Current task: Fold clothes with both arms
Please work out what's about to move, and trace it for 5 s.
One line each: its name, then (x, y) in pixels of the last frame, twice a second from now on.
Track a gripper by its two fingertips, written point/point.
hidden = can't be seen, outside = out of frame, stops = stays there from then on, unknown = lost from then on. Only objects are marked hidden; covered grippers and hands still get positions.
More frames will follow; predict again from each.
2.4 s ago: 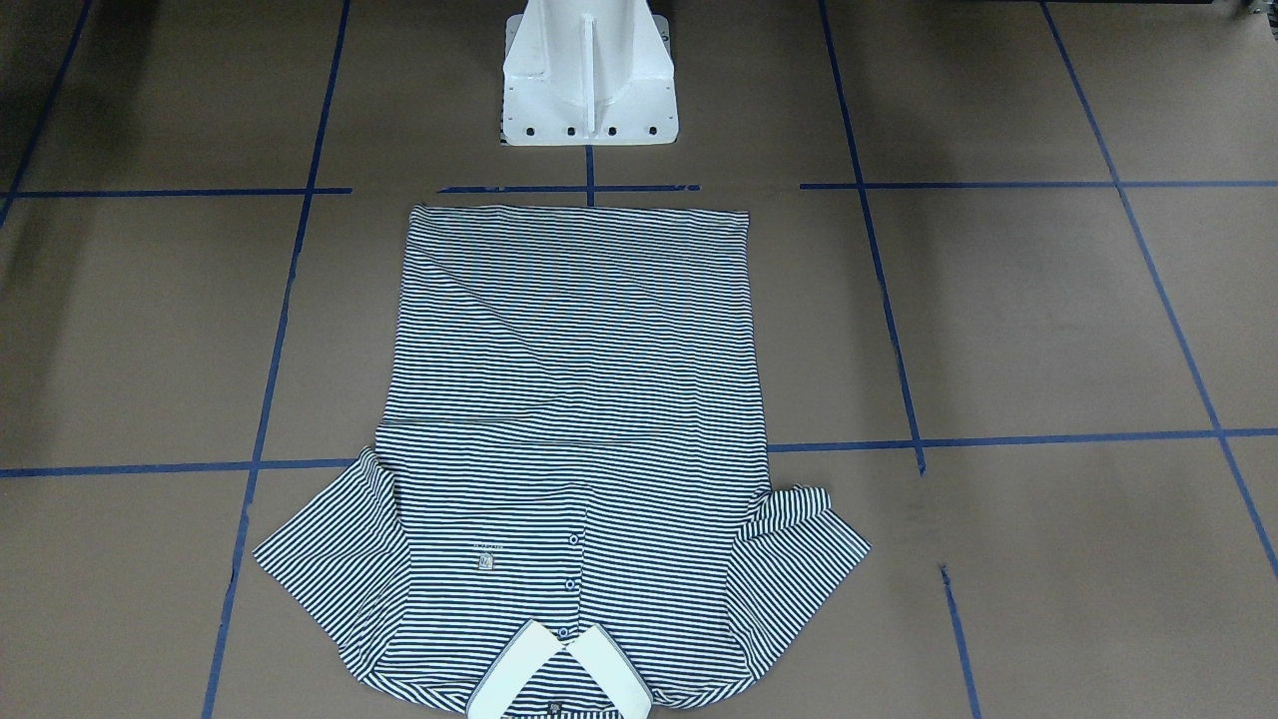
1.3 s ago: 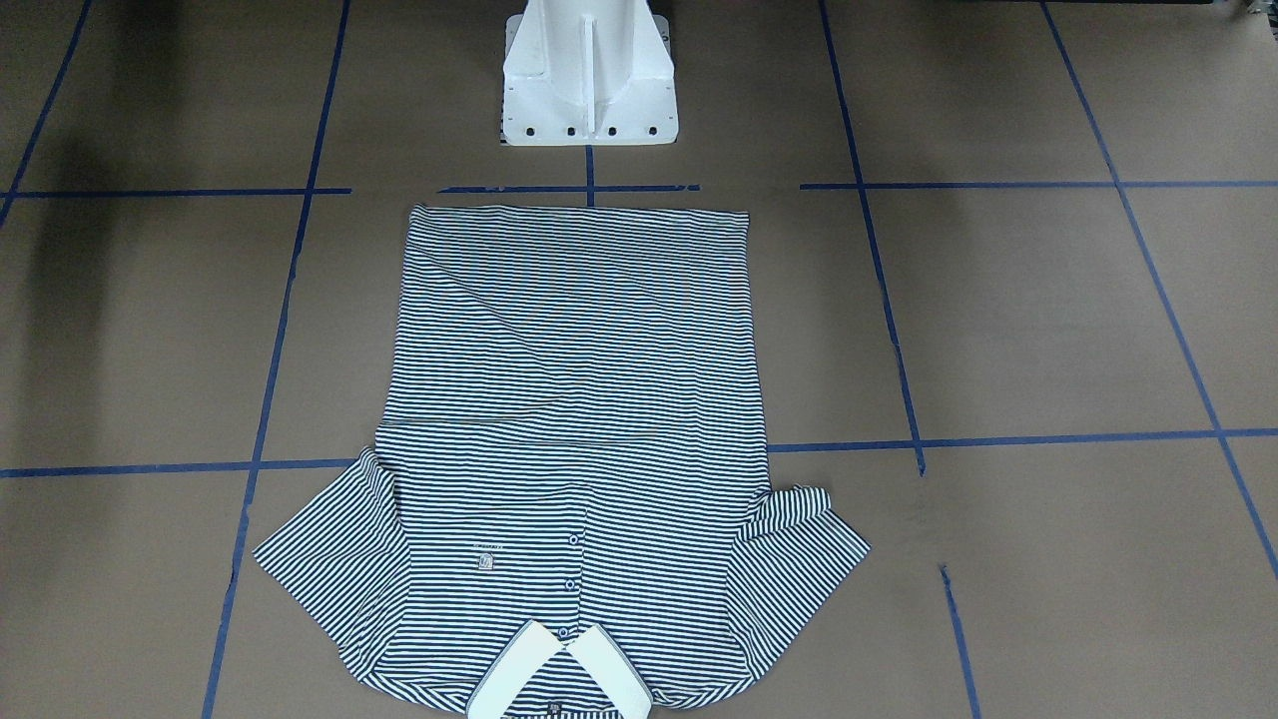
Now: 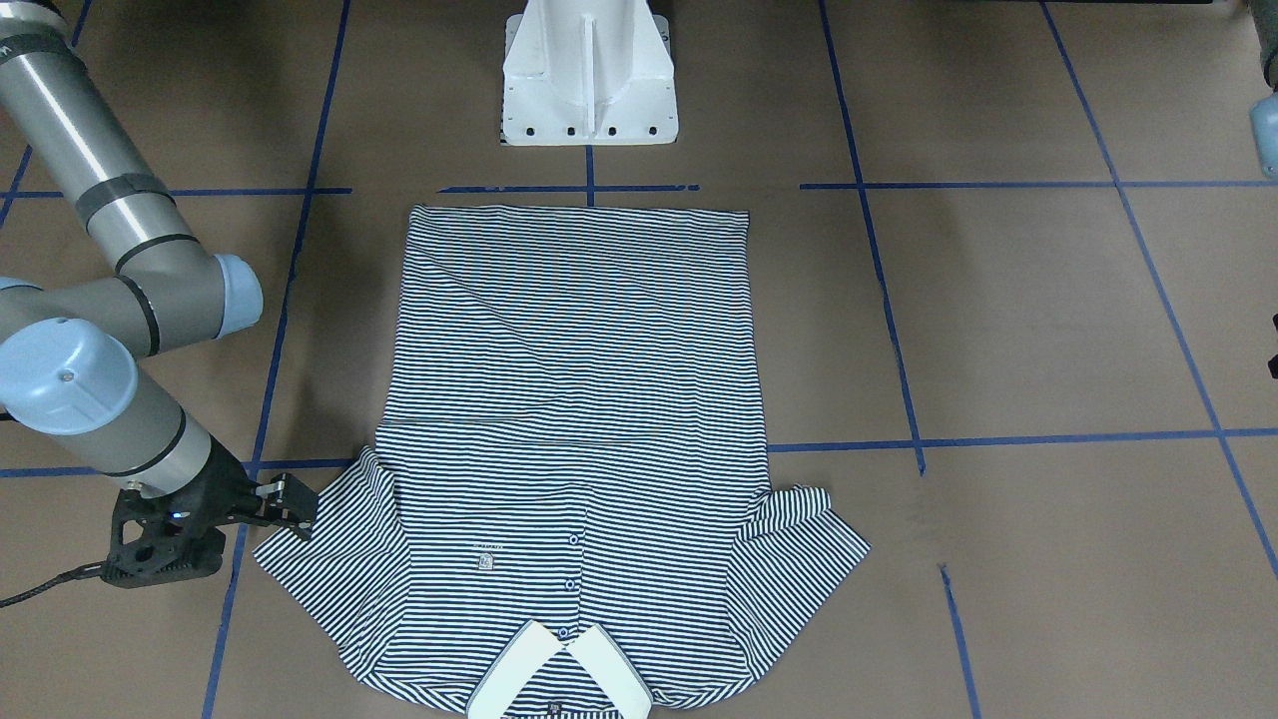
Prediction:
robot's left gripper: outside outside outside outside outside outside outside outside/(1253, 390) (1103, 471)/(1021, 467) (948, 508)/(875, 521) (901, 525)/(832, 542)
robot's right gripper: (305, 534)/(225, 547) (315, 538)/(237, 549) (307, 545)/(245, 553) (284, 552)/(282, 552) (337, 536)/(336, 536) (461, 512)/(460, 512) (501, 540)/(500, 541) (509, 545)/(488, 552) (488, 501)/(407, 513) (366, 434)/(278, 444) (339, 431)/(251, 443)

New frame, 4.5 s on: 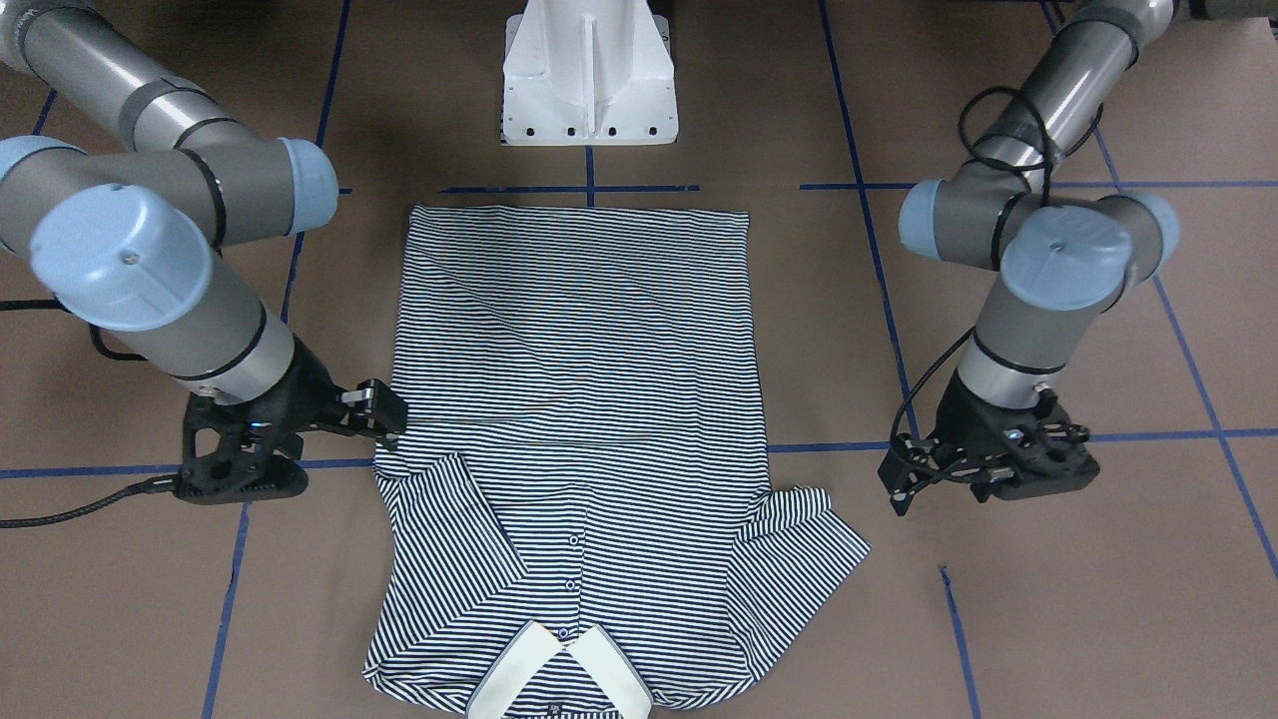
robot's left gripper: (947, 508)/(874, 522) (901, 525)/(831, 542) (892, 536)/(828, 551) (880, 542)/(830, 554) (850, 552)/(849, 553) (815, 551)/(814, 551) (760, 544)/(759, 544) (678, 539)/(676, 540) (669, 549)/(645, 557) (692, 483)/(615, 496) (789, 351)/(713, 353)
robot's right gripper: (365, 434)/(277, 444) (339, 431)/(251, 443) (339, 431)/(251, 443) (338, 432)/(250, 443) (335, 432)/(248, 443) (330, 433)/(242, 443) (324, 433)/(237, 443) (318, 433)/(232, 443) (318, 433)/(232, 443) (309, 401)/(226, 408) (364, 308)/(293, 309)

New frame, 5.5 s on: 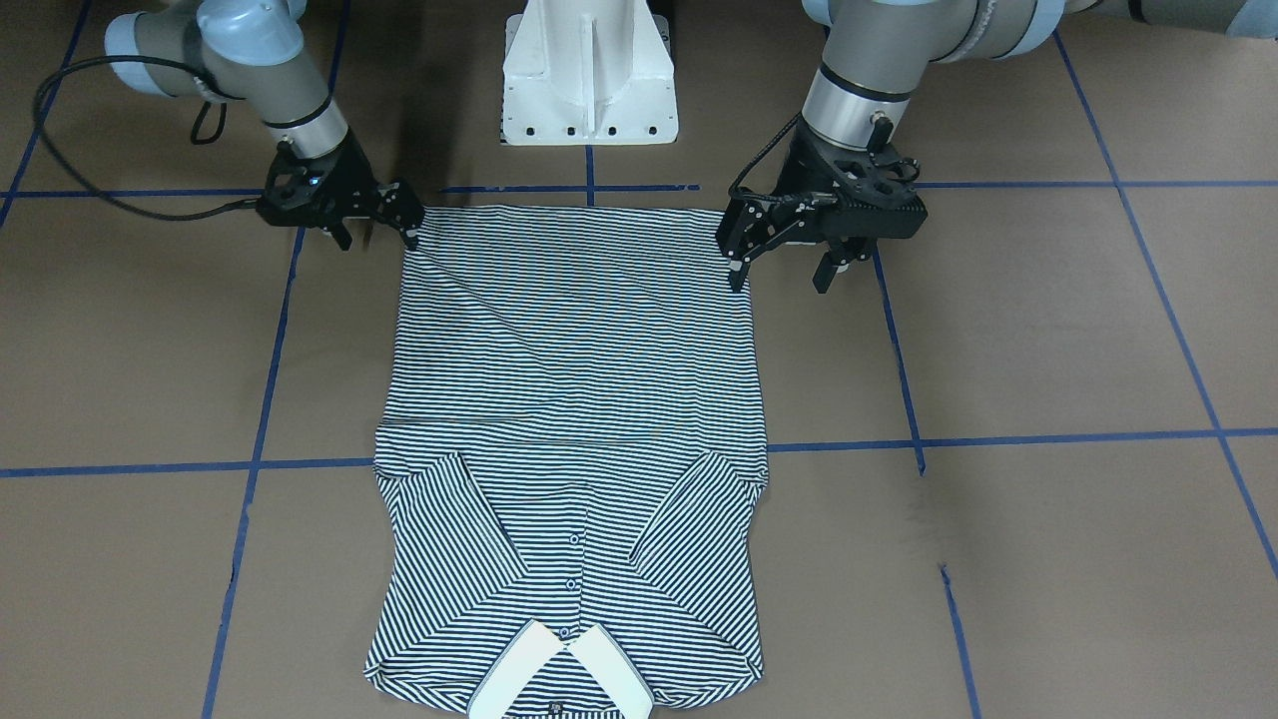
robot's left gripper: (815, 291)/(736, 288) (811, 285)/(732, 281) (813, 285)/(734, 282) (815, 286)/(736, 282) (816, 286)/(737, 283) (818, 287)/(739, 284) (817, 287)/(739, 286) (783, 233)/(719, 243) (774, 205)/(720, 225) stops
robot's right gripper: (413, 251)/(352, 251) (437, 222)/(378, 221) (446, 221)/(390, 219) (447, 224)/(399, 222) (441, 228)/(402, 226) (435, 228)/(413, 227) (425, 228)/(423, 228) (427, 216)/(426, 216) (433, 206)/(432, 206) stops

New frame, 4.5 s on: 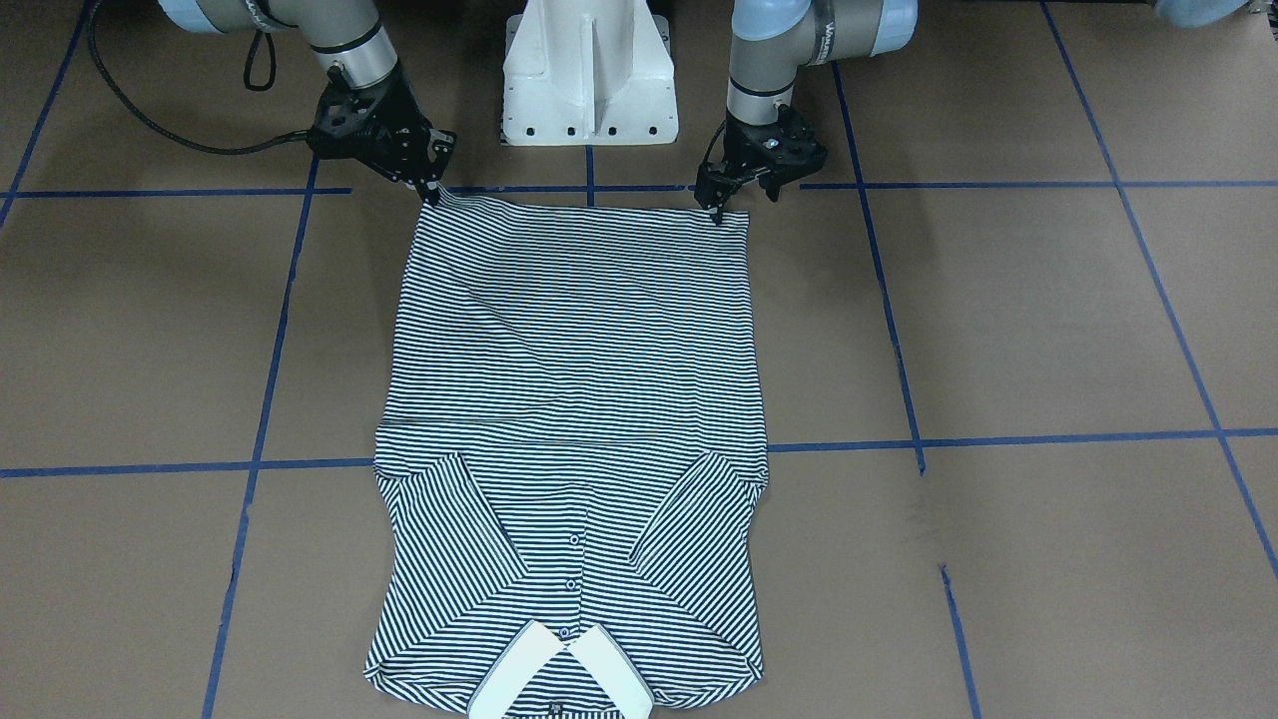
striped polo shirt: (571, 465) (571, 465) (571, 465) (571, 465) (575, 426) (579, 394) (579, 405) (579, 416) (580, 439) (581, 469) (580, 472)
robot's left gripper: (767, 202)/(716, 223) (765, 208)/(718, 228) (751, 219)/(723, 230) (731, 224)/(730, 224) (734, 180)/(733, 181) (729, 114)/(728, 115) (728, 115)/(727, 115) (778, 212)/(777, 212) (796, 328)/(794, 328) (814, 445)/(813, 446) (822, 484)/(821, 484)
robot's right gripper: (436, 205)/(435, 205) (436, 205)/(435, 205) (435, 205)/(433, 206) (432, 207)/(431, 207) (433, 186)/(432, 186) (436, 112)/(434, 112) (425, 134)/(424, 134) (385, 242)/(383, 242) (380, 373)/(378, 373) (382, 499)/(381, 499) (354, 533)/(352, 533)

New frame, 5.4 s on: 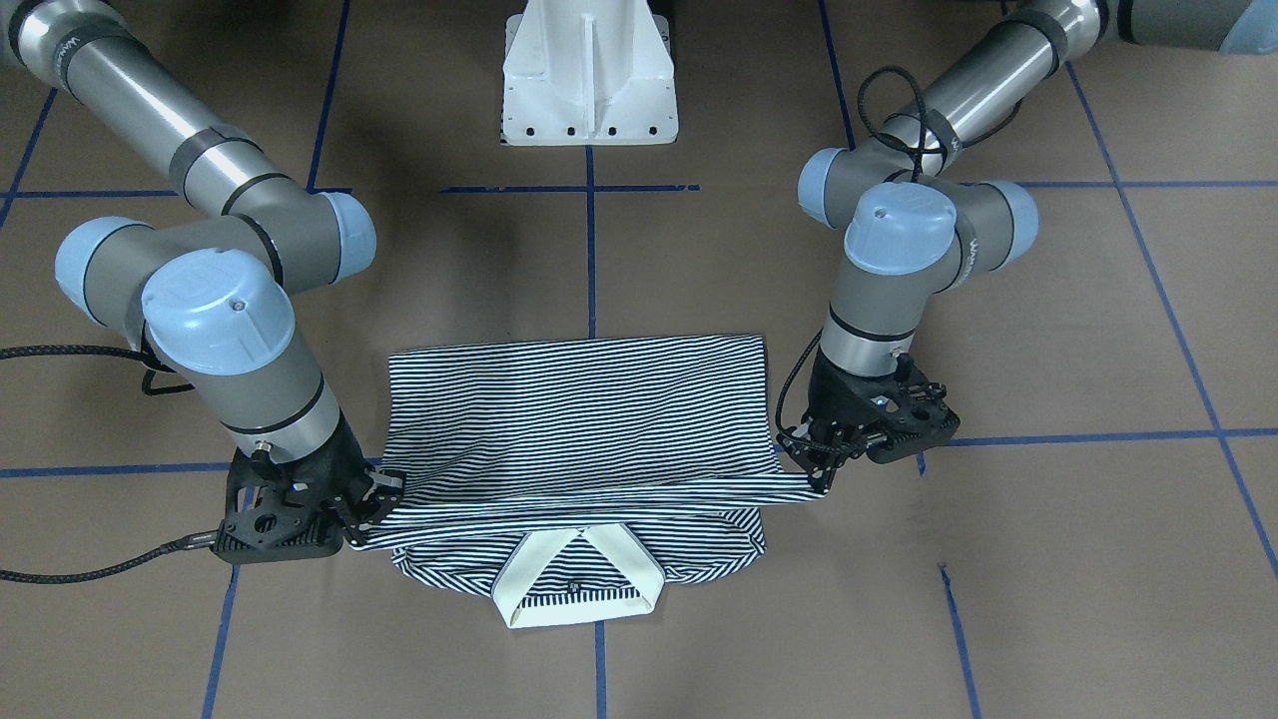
striped polo shirt: (579, 473) (579, 473) (579, 473) (579, 473) (579, 473) (579, 473) (572, 465) (551, 444) (531, 423) (486, 352) (475, 320)
robot's left gripper: (817, 488)/(816, 488) (804, 489)/(798, 491) (822, 480)/(776, 494) (829, 465)/(760, 486) (824, 459)/(754, 479) (823, 458)/(753, 478) (824, 458)/(754, 478) (826, 458)/(756, 478) (826, 459)/(757, 479) (820, 453)/(751, 472) (784, 417)/(715, 432)
robot's right gripper: (363, 537)/(361, 538) (379, 535)/(376, 535) (402, 528)/(349, 533) (419, 436)/(340, 444) (429, 373)/(358, 380) (433, 370)/(368, 377) (419, 375)/(388, 378) (406, 373)/(406, 373) (379, 316)/(378, 316) (373, 195)/(373, 195) (402, 150)/(388, 151)

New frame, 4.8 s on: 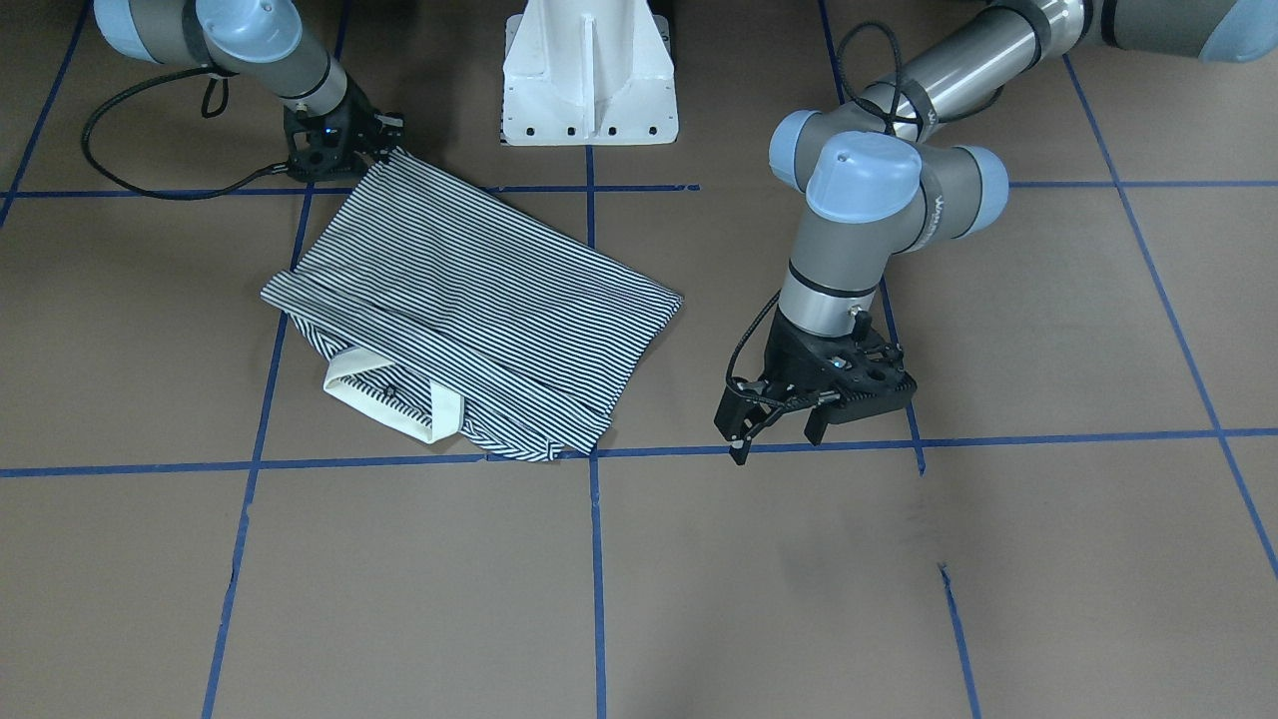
striped polo shirt: (475, 320) (475, 320) (475, 320) (475, 320) (475, 320) (475, 320) (508, 339) (558, 370) (603, 399) (606, 411) (609, 424)
robot's left gripper: (808, 442)/(738, 459) (733, 358)/(671, 376) (693, 305)/(643, 331) (692, 299)/(643, 325) (678, 297)/(643, 316) (656, 298)/(654, 299) (681, 320)/(679, 321) (748, 412)/(746, 413) (747, 523)/(745, 524) (710, 577)/(708, 578) (750, 591)/(696, 599)
robot's right gripper: (387, 160)/(386, 160) (428, 157)/(389, 160) (443, 178)/(380, 184) (442, 181)/(379, 188) (442, 181)/(379, 188) (442, 181)/(379, 188) (440, 183)/(377, 190) (444, 191)/(380, 198) (457, 206)/(393, 214) (458, 212)/(393, 220) (470, 230)/(404, 238)

